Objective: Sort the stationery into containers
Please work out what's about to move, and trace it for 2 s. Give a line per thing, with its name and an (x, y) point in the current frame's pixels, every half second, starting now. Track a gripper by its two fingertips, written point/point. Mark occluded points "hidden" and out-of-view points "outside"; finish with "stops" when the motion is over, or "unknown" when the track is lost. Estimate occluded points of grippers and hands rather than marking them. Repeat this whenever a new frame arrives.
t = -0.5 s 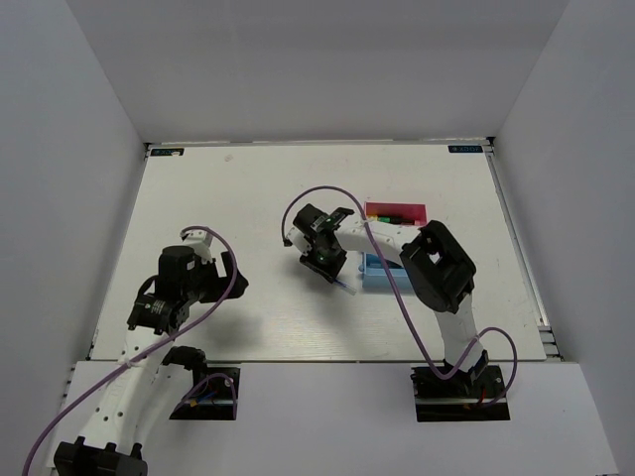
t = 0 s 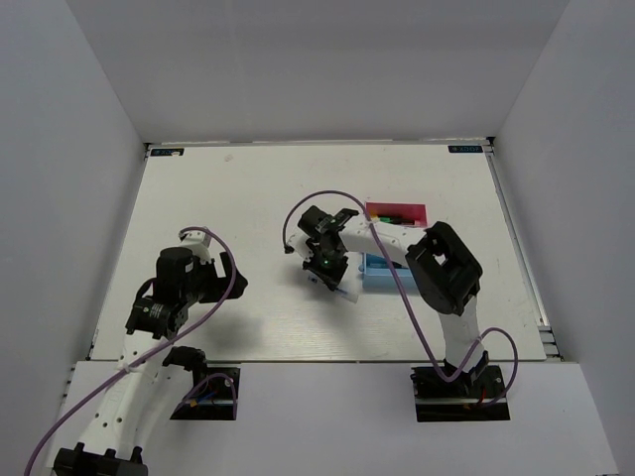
blue and clear pen: (332, 288) (340, 262) (393, 265) (394, 267) (393, 273)
robot's right gripper: (332, 287)/(332, 287) (338, 258)/(338, 258) (391, 262)/(391, 262) (394, 276)/(393, 246) (401, 237)/(403, 234)

